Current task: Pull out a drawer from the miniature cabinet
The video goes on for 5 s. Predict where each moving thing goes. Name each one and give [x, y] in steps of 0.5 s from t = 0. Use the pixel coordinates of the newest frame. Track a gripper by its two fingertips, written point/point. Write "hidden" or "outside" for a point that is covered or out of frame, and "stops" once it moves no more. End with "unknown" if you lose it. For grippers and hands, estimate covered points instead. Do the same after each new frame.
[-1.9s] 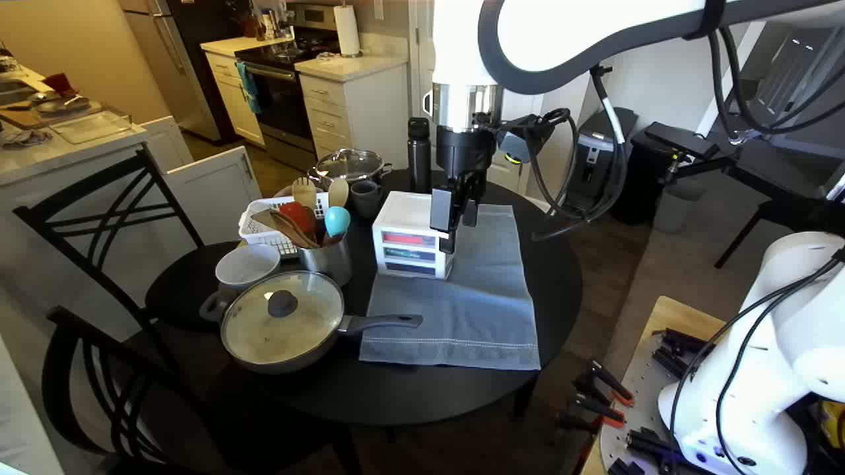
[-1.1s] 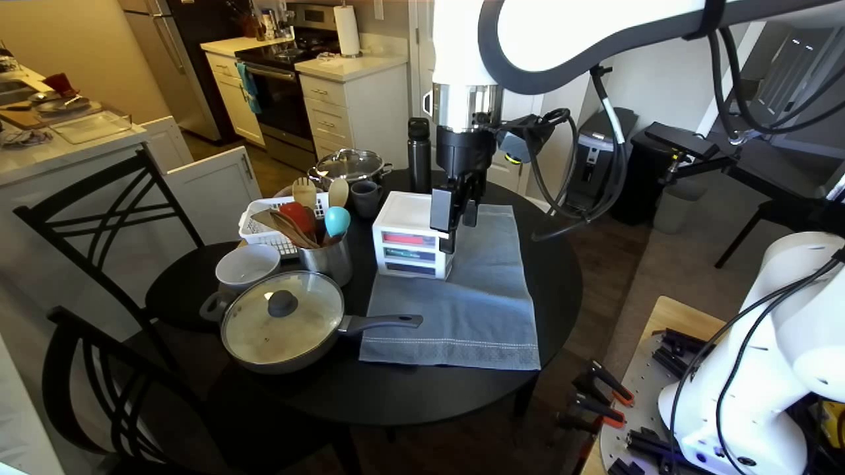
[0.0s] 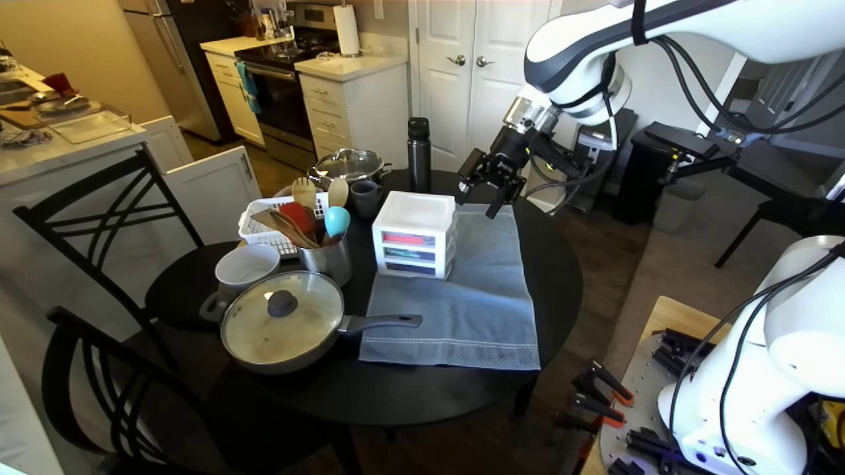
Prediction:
gripper: [488, 217]/[460, 205] [508, 231]/[480, 214] [514, 231]/[486, 214] [513, 227]/[487, 206] [519, 234]/[499, 208] [506, 233]/[490, 207] [509, 236]/[495, 213] stops

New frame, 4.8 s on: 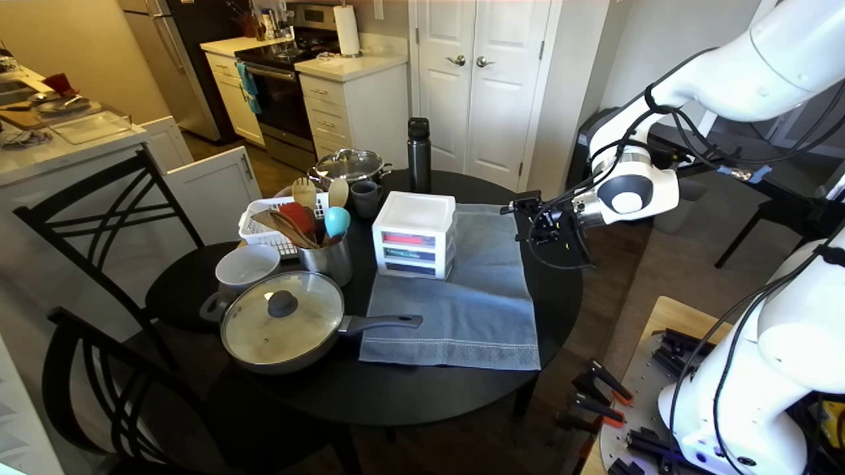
gripper: [515, 238]/[501, 213] [506, 242]/[494, 215] [507, 256]/[496, 229] [493, 236]/[491, 209] [488, 238]/[492, 213] [488, 239]/[492, 214] [488, 245]/[492, 220] [532, 264]/[538, 240] [533, 266]/[539, 242] [533, 256]/[539, 233] [532, 232]/[540, 209]

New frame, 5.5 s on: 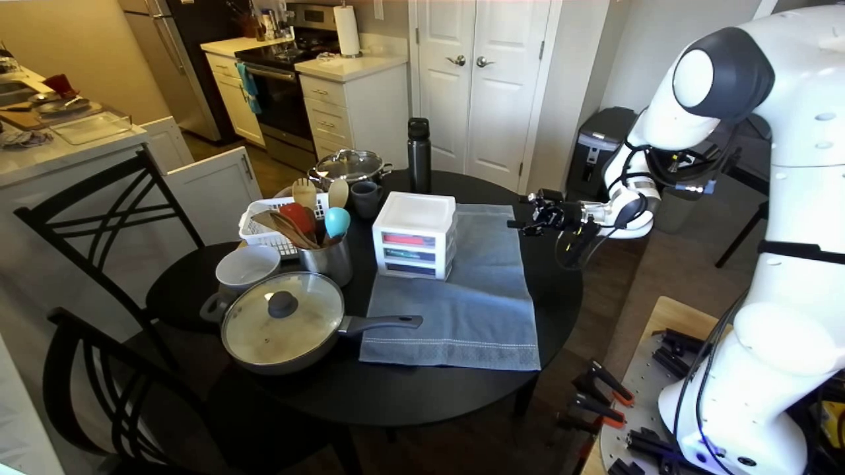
gripper: [508, 224]/[517, 200] [497, 231]/[504, 208] [490, 234]/[496, 211] [490, 233]/[496, 211] [490, 233]/[496, 211] [491, 241]/[494, 221] [486, 238]/[492, 215] [481, 237]/[484, 212] [464, 239]/[464, 213] [460, 238]/[460, 213] [481, 240]/[482, 212]

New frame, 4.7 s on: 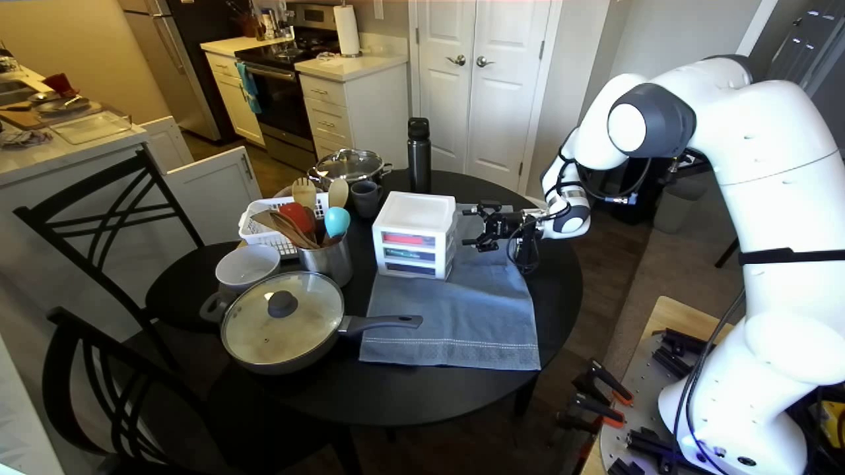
gripper: [462, 242]/[463, 215] [490, 233]/[491, 205] [479, 228]/[483, 199] [468, 239]/[469, 210] [468, 242]/[469, 214] [464, 242]/[463, 226] [461, 248]/[459, 227] [456, 241]/[455, 233] [455, 237]/[455, 233] [458, 237]/[457, 233] [466, 237]/[466, 233]

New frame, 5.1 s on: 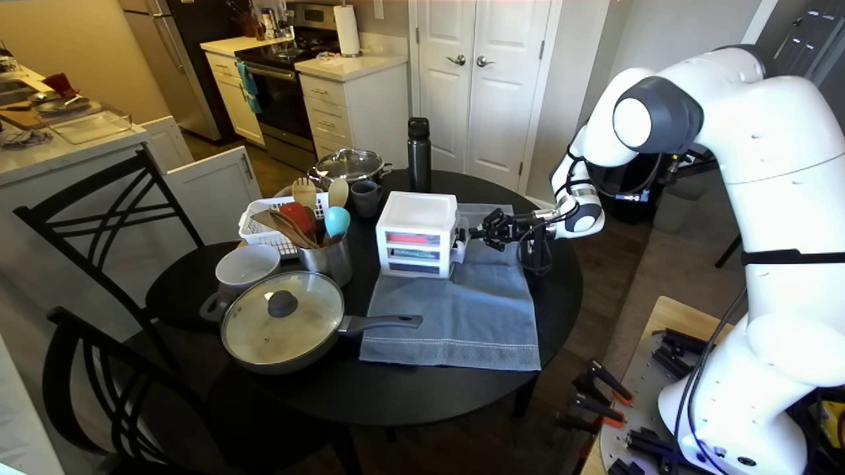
translucent plastic drawer: [432, 240] [447, 240] [462, 240] [474, 241] stops
gripper: [470, 237]/[470, 233] [482, 236]/[482, 233] [495, 238]/[495, 234] [508, 240]/[508, 237] [508, 242]/[507, 236] [518, 251]/[514, 233] [522, 251]/[517, 227] [513, 245]/[511, 219] [510, 233]/[512, 205] [497, 224]/[502, 195] [486, 204]/[493, 176]

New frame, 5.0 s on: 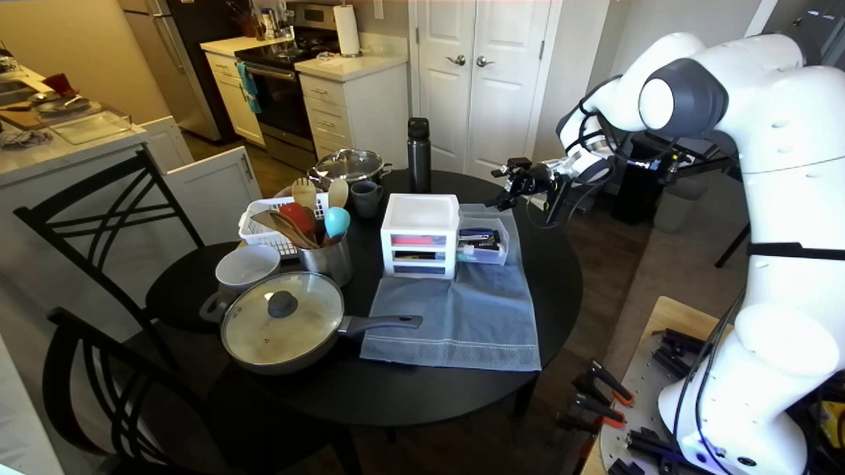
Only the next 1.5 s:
gripper: [486, 204]/[493, 176] [503, 189]/[508, 167] [513, 180]/[518, 163] [514, 178]/[519, 161]

